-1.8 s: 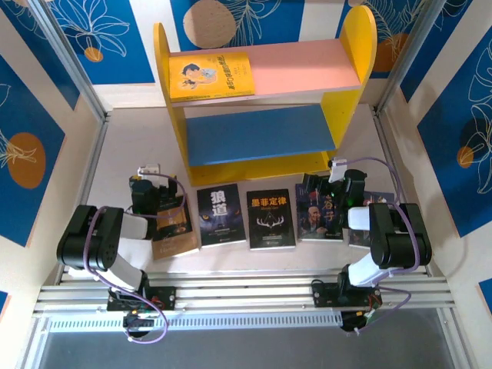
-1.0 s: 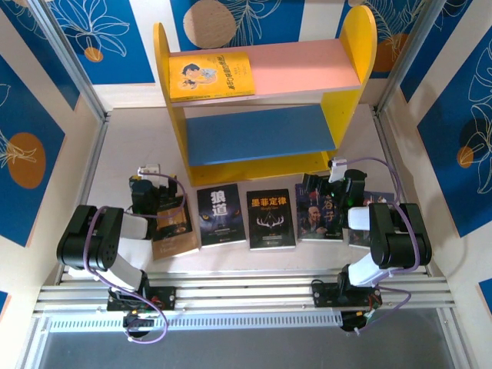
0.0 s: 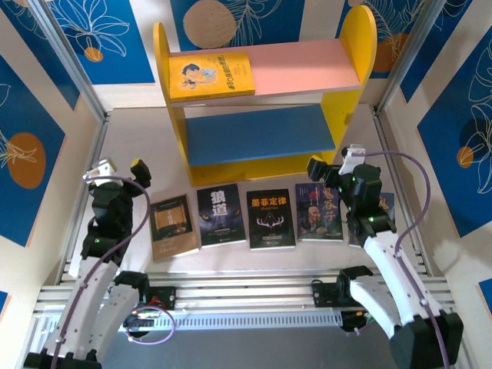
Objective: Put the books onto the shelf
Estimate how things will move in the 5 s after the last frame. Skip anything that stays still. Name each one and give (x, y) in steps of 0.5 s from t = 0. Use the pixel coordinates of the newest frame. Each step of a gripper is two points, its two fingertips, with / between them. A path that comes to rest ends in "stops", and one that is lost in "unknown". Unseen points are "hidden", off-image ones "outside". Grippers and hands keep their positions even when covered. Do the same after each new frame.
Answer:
robot's left gripper: (107, 174)/(136, 161) (131, 190)/(157, 178) (172, 218)/(199, 215) (190, 220)/(216, 217) (196, 222)/(222, 218) (199, 223)/(225, 220) (200, 222)/(225, 219) (200, 220)/(225, 218) (201, 219)/(226, 217) (202, 211)/(227, 210) (203, 214)/(226, 211)
robot's right gripper: (316, 157)/(345, 158) (288, 186)/(310, 186) (248, 214)/(267, 213) (236, 213)/(249, 212) (235, 212)/(245, 211) (236, 214)/(244, 214) stops

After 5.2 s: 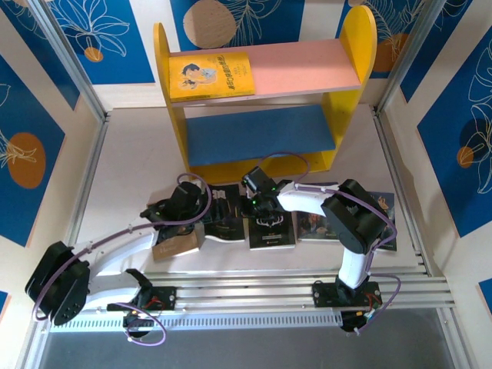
dark book with wolf cover: (223, 212) (224, 211) (218, 207) (217, 209) (216, 212) (216, 208) (211, 198) (221, 142) (243, 53) (252, 37) (255, 40)
robot's left gripper: (204, 212)/(227, 207) (208, 206)/(228, 201) (212, 210)/(230, 205) (205, 213)/(223, 210) (199, 212)/(212, 211) (205, 211)/(205, 211) (200, 201)/(203, 201) (202, 149)/(204, 150) (226, 50)/(229, 50) (241, 42)/(244, 43) (244, 55)/(248, 55)
robot's right gripper: (238, 215)/(241, 215) (238, 214)/(240, 214) (233, 216)/(235, 216) (230, 217)/(233, 217) (230, 216)/(236, 216) (229, 216)/(237, 216) (233, 200)/(243, 200) (266, 174)/(278, 173) (275, 134)/(282, 134) (273, 95)/(276, 98) (273, 82)/(272, 85)

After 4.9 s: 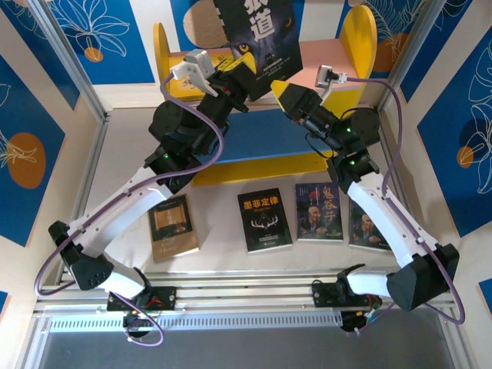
dark book with wolf cover: (257, 40) (248, 41) (241, 41) (238, 42) (246, 48) (251, 52) (249, 81) (249, 100) (244, 113) (235, 125) (231, 123)
robot's left gripper: (246, 55)/(249, 55) (238, 59)/(241, 59) (233, 65)/(236, 65) (229, 66)/(234, 66) (200, 95)/(216, 96) (191, 142)/(214, 148) (180, 141)/(204, 156) (178, 128)/(200, 136) (194, 129)/(207, 133) (199, 125)/(206, 128) (201, 127)/(203, 127)
robot's right gripper: (273, 84)/(273, 87) (267, 78)/(265, 80) (263, 77)/(261, 77) (262, 76)/(261, 77) (270, 76)/(270, 76) (279, 81)/(279, 80) (276, 105)/(277, 104) (281, 120)/(282, 119) (279, 127)/(280, 126) (269, 136)/(269, 134) (266, 134)/(267, 133)

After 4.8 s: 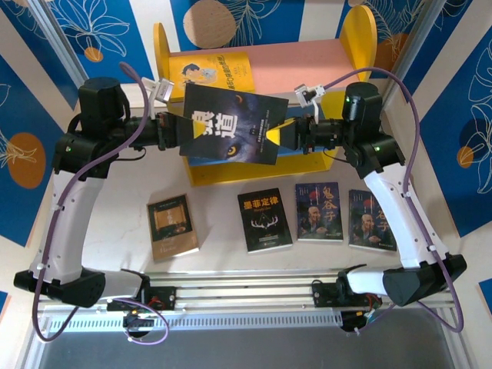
dark book with wolf cover: (233, 125) (227, 120) (223, 115) (221, 106) (218, 92) (220, 65) (214, 62) (210, 63) (210, 65) (211, 69) (212, 72)
robot's left gripper: (202, 126)/(203, 126) (198, 129)/(199, 129) (194, 120)/(195, 121) (194, 116)/(195, 116) (172, 112)/(182, 113) (129, 129)/(149, 131) (117, 137)/(140, 139) stops
robot's right gripper: (267, 134)/(267, 133) (270, 131)/(274, 126) (265, 134)/(271, 129) (262, 127)/(263, 126) (260, 112)/(261, 111) (255, 84)/(256, 84) (246, 80)/(248, 80) (243, 80)/(244, 80) (241, 82)/(243, 82) (241, 80)/(245, 81) (242, 77)/(249, 78)

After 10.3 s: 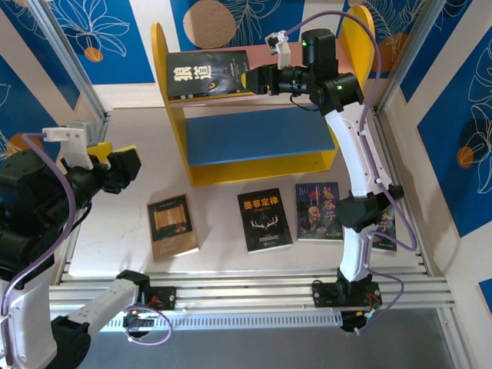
robot's left gripper: (113, 143)/(137, 145) (113, 143)/(137, 146) (112, 143)/(136, 146) (112, 143)/(136, 146) (111, 145)/(136, 147) (112, 146)/(137, 148) (115, 150)/(139, 152) (114, 153)/(138, 155) (114, 153)/(138, 155) (113, 153)/(138, 155) (128, 167)/(150, 167)
robot's right gripper: (241, 80)/(250, 77) (240, 79)/(250, 77) (240, 79)/(250, 77) (239, 79)/(249, 77) (237, 79)/(250, 76) (236, 79)/(251, 75) (240, 78)/(254, 74) (240, 80)/(254, 75) (239, 82)/(252, 77) (241, 82)/(253, 77) (257, 90)/(271, 85)

